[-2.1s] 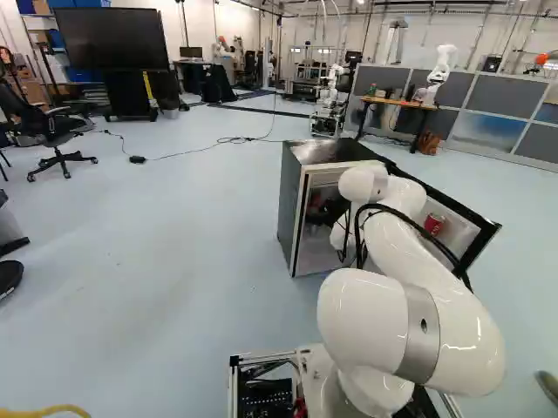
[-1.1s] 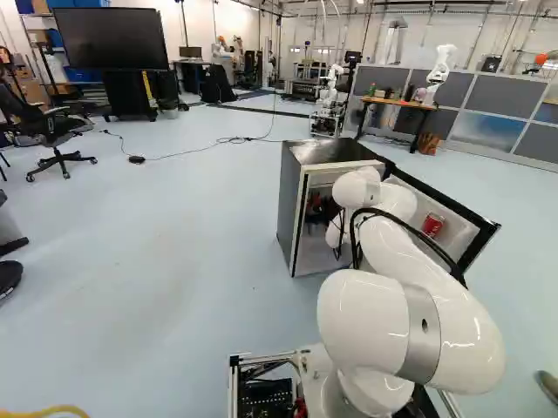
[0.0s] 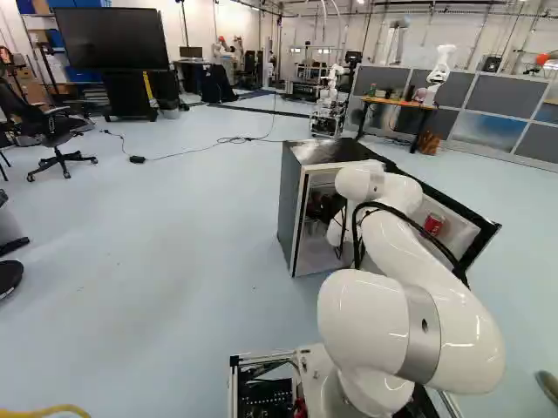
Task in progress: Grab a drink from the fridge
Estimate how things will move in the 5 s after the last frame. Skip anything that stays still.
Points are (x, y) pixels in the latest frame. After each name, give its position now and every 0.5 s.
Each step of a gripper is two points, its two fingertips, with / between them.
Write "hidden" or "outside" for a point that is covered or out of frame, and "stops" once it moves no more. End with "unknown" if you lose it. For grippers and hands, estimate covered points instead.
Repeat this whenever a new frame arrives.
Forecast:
red soda can: (316, 207) (317, 207) (324, 205) (334, 203) (342, 201) (347, 197) (352, 194) (357, 189) (360, 182) (362, 174) (364, 165)
robot's right gripper: (301, 204)/(308, 201) (306, 204)/(313, 201) (315, 202)/(323, 200) (325, 201)/(334, 199) (333, 198)/(342, 196) (335, 194)/(344, 192) (343, 193)/(353, 191) (348, 187)/(358, 185) (350, 179)/(360, 177) (352, 172)/(363, 169) (356, 161)/(367, 159)

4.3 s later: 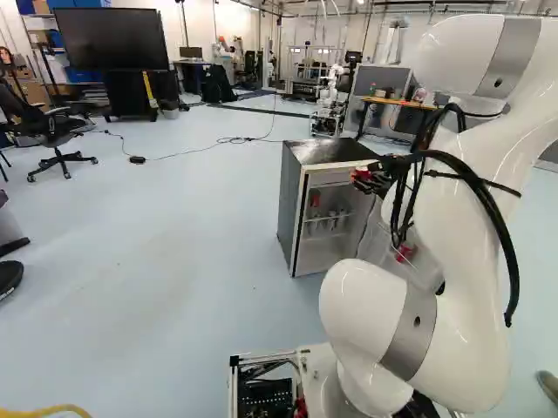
red soda can: (361, 178) (363, 169) (365, 160) (367, 151) (367, 145) (364, 144) (354, 146) (343, 148) (338, 149) stops
robot's right gripper: (351, 175)/(362, 172) (353, 166)/(364, 163) (359, 154)/(370, 151) (360, 145)/(372, 143) (359, 140)/(371, 139) (359, 139)/(371, 138) (348, 143)/(359, 143) (336, 142)/(347, 142) (331, 143)/(341, 143) (325, 145)/(349, 144) (327, 147)/(355, 147)

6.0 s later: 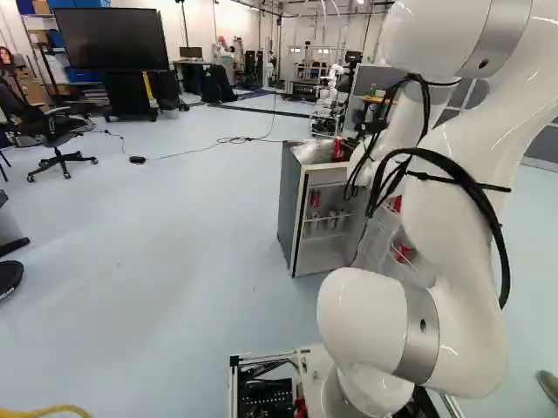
robot's right gripper: (346, 138)/(379, 139) (361, 133)/(397, 133) (375, 134)/(412, 135) (391, 136)/(429, 138) (407, 139)/(448, 142) (426, 144)/(469, 148) (440, 147)/(484, 154) (447, 152)/(491, 159) (448, 157)/(491, 164) (444, 168)/(486, 176) (440, 180)/(481, 189)

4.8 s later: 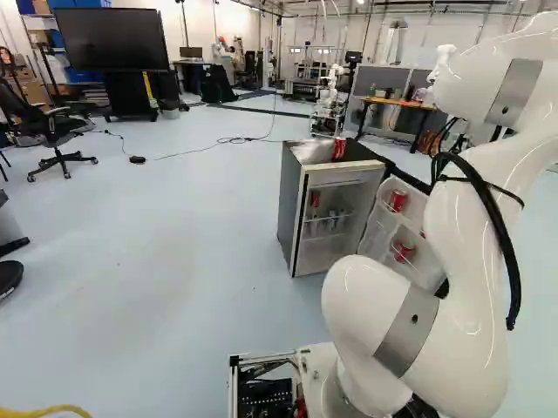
mini fridge door: (418, 239) (418, 239) (418, 239) (417, 239) (409, 240) (391, 242) (376, 242) (363, 241) (354, 239) (350, 237) (347, 236)
robot's right gripper: (442, 175)/(484, 183) (438, 186)/(477, 195) (436, 190)/(475, 199) (436, 198)/(477, 207) (432, 207)/(475, 214) (425, 214)/(469, 220) (415, 217)/(459, 221) (403, 219)/(447, 222) (393, 222)/(436, 224) (385, 223)/(425, 222) (381, 224)/(421, 222)

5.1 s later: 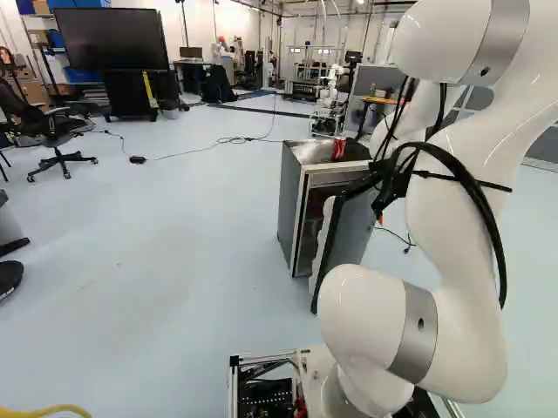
mini fridge door: (347, 236) (347, 236) (347, 236) (345, 233) (344, 231) (343, 230) (342, 229) (342, 228) (341, 226) stops
robot's right gripper: (381, 224)/(420, 222) (374, 220)/(411, 215) (358, 210)/(391, 201) (353, 208)/(385, 199) (350, 206)/(381, 196) (343, 203)/(373, 192) (337, 199)/(366, 188) (332, 197)/(361, 185) (330, 194)/(358, 183) (328, 192)/(355, 181) (326, 190)/(352, 178)

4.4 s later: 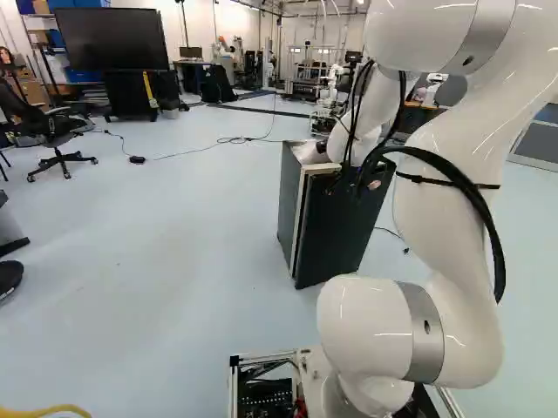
robot's right gripper: (328, 193)/(355, 181) (326, 190)/(353, 179) (324, 187)/(350, 176) (323, 186)/(349, 174) (323, 186)/(349, 174) (326, 191)/(354, 180) (328, 190)/(357, 179) (331, 179)/(362, 170) (339, 160)/(371, 153) (337, 143)/(368, 136) (335, 144)/(366, 139)

